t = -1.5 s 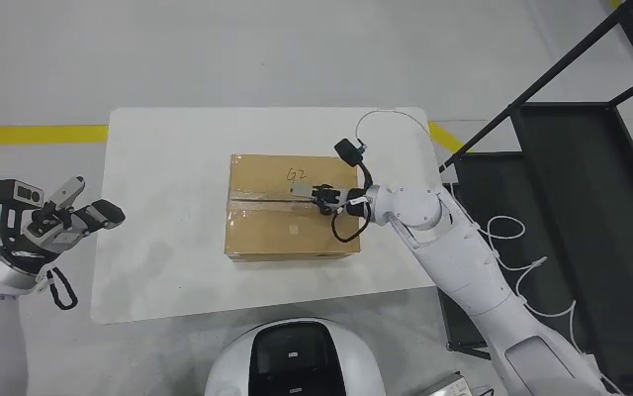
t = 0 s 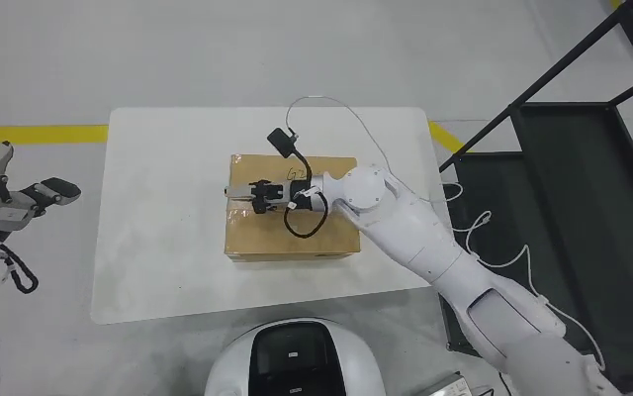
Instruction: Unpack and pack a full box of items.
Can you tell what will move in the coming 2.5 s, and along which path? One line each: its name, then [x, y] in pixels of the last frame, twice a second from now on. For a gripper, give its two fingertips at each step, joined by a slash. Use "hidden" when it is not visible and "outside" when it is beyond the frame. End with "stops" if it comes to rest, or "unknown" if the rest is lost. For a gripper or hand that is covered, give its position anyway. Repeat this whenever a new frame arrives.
robot's left gripper: [75, 178]/[1, 143] [88, 187]/[26, 153] [108, 191]/[65, 159] [128, 191]/[98, 162] [151, 194]/[127, 168] [161, 194]/[136, 165]
robot's right gripper: [226, 189]/[251, 200] [199, 194]/[233, 202] [227, 190]/[258, 202] [277, 183]/[299, 205] [334, 179]/[344, 204] [391, 173]/[376, 194]

